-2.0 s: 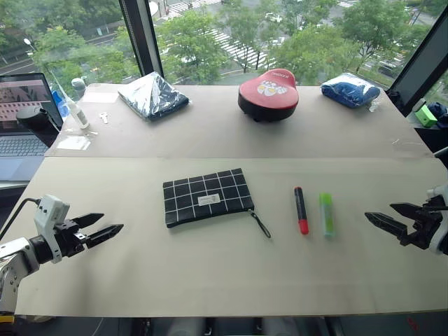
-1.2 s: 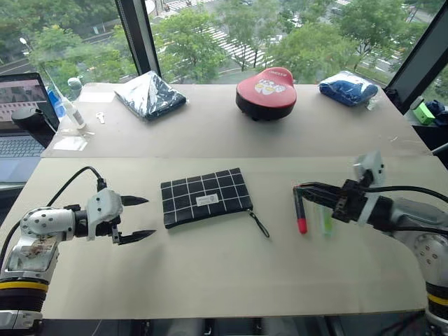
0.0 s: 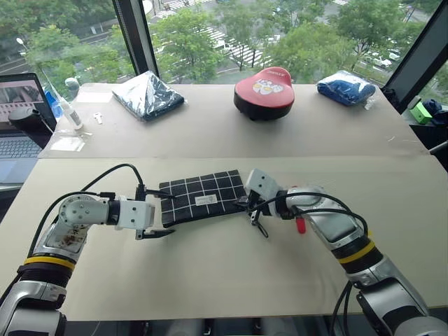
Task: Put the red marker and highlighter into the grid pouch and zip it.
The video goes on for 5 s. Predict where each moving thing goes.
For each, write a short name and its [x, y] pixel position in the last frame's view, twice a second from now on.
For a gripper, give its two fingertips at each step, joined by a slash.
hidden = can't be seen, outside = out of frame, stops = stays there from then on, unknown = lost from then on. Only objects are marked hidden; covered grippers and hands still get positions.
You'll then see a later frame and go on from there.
black grid-pattern pouch: [205, 199] [209, 195] [212, 192] [215, 188] [220, 158] [221, 162] [216, 160] [211, 157] [211, 155] [207, 159] [215, 162]
left gripper: [175, 197]/[176, 230] [179, 188]/[180, 219] [183, 206]/[183, 208] [186, 204]/[186, 207] [189, 170]/[190, 173] [193, 172]/[193, 175] [193, 173]/[194, 176] [194, 174]/[195, 177] [196, 176]/[197, 179] [197, 179]/[197, 182] [196, 183]/[197, 186]
right gripper: [233, 204]/[236, 202] [237, 206]/[239, 204] [241, 206]/[243, 204] [244, 177]/[251, 170] [270, 183]/[282, 173] [253, 177]/[267, 168] [244, 172]/[253, 165] [234, 167]/[239, 162] [240, 159]/[242, 156] [226, 173]/[228, 170] [242, 170]/[244, 168]

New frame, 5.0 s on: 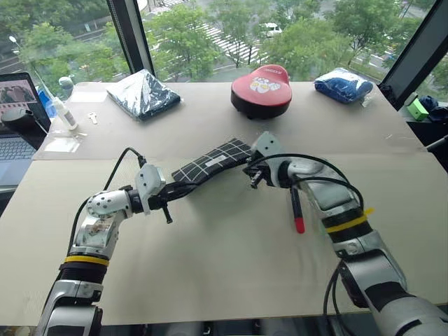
black grid-pattern pouch: [215, 162] [221, 177] [225, 188] [225, 205] [226, 206] [226, 207] stops
left gripper: [196, 183]/[197, 186] [195, 196]/[196, 199] [197, 198]/[198, 210] [198, 197]/[201, 225] [193, 198]/[195, 225] [188, 199]/[189, 226] [186, 201]/[186, 228] [183, 207]/[177, 234] [187, 207]/[183, 232] [196, 204]/[195, 228] [202, 206]/[200, 225]
right gripper: [242, 170]/[244, 168] [256, 190]/[262, 184] [259, 197]/[271, 183] [270, 196]/[279, 181] [263, 205]/[271, 194] [257, 213]/[262, 208] [252, 221]/[255, 219] stops

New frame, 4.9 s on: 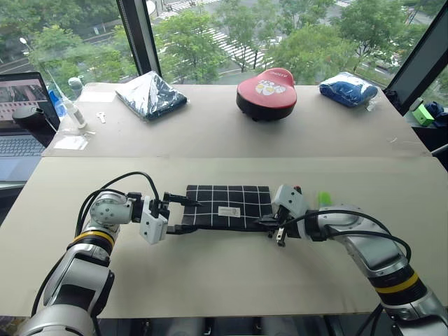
black grid-pattern pouch: [229, 208] [230, 206] [229, 188] [223, 173] [223, 165] [225, 164] [225, 166] [228, 167] [238, 168] [239, 171] [240, 172]
left gripper: [202, 204]/[199, 227] [202, 215]/[202, 218] [202, 197]/[202, 200] [202, 184]/[203, 187] [204, 177]/[205, 179] [206, 174]/[207, 177] [209, 175]/[209, 178] [211, 175]/[212, 178] [213, 173]/[214, 176] stops
right gripper: [254, 222]/[257, 220] [255, 223]/[258, 221] [253, 171]/[265, 162] [254, 186]/[269, 176] [258, 185]/[266, 180] [254, 180]/[256, 178] [235, 182]/[237, 180] [220, 187]/[224, 183] [234, 203]/[244, 187] [288, 202]/[299, 187] [321, 203]/[331, 189]

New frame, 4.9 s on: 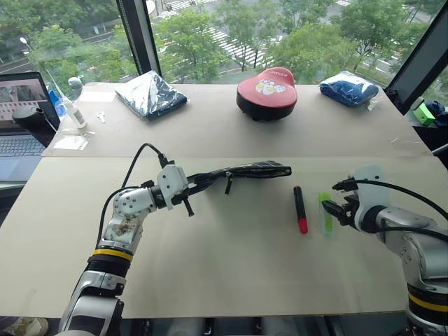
green highlighter: [326, 214] [326, 214] [326, 213] [316, 187] [293, 184] [280, 192] hidden hidden hidden hidden hidden
left gripper: [216, 175]/[216, 178] [215, 174]/[215, 176] [214, 172]/[215, 175] [215, 175]/[216, 178] [217, 178]/[217, 181] [218, 181]/[219, 184] [219, 184]/[220, 187] [219, 184]/[220, 187] [217, 182]/[218, 185] stops
right gripper: [321, 202]/[332, 188] [320, 206]/[330, 196] [319, 210]/[329, 205] [308, 190]/[318, 183] [285, 188]/[294, 180] [273, 196]/[282, 188] [254, 184]/[260, 176] [238, 183]/[243, 174] [253, 192]/[261, 180] [282, 199]/[295, 185] [290, 201]/[305, 186]

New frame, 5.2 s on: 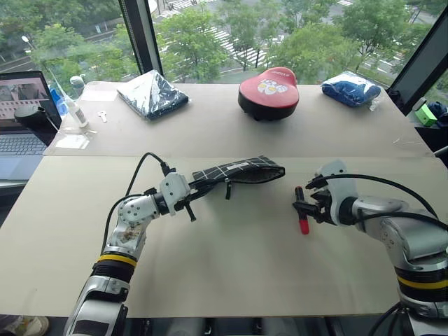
black grid-pattern pouch: [239, 172] [241, 172] [244, 173] [245, 173] [242, 174] [239, 171] [241, 162] [247, 175] stops
red and black marker: [300, 209] [305, 200] [315, 185] [288, 190] [273, 186] hidden hidden hidden hidden hidden hidden
left gripper: [216, 181]/[217, 183] [217, 179]/[218, 182] [219, 176]/[220, 179] [221, 178]/[222, 181] [220, 183]/[221, 186] [220, 183]/[221, 186] [223, 179]/[223, 182] stops
right gripper: [292, 204]/[305, 187] [297, 203]/[308, 191] [309, 186]/[316, 181] [287, 195]/[291, 186] [270, 189]/[273, 183] [235, 178]/[239, 172] [251, 162]/[258, 149] [272, 212]/[279, 195] [236, 196]/[250, 187] [221, 192]/[234, 182] [232, 183]/[234, 180]

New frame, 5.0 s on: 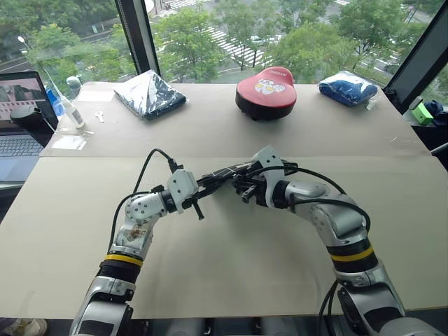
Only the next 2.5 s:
black grid-pattern pouch: [249, 172] [255, 178] [258, 180] [257, 179] [257, 182] [258, 192]
left gripper: [225, 176]/[225, 179] [228, 179]/[228, 182] [230, 181]/[230, 184] [230, 182]/[230, 185] [226, 182]/[229, 190] [218, 183]/[225, 205]
right gripper: [232, 183]/[234, 180] [276, 194]/[278, 191] [298, 196]/[300, 194] [308, 200]/[314, 194] [320, 205]/[333, 195] [331, 202]/[345, 191]

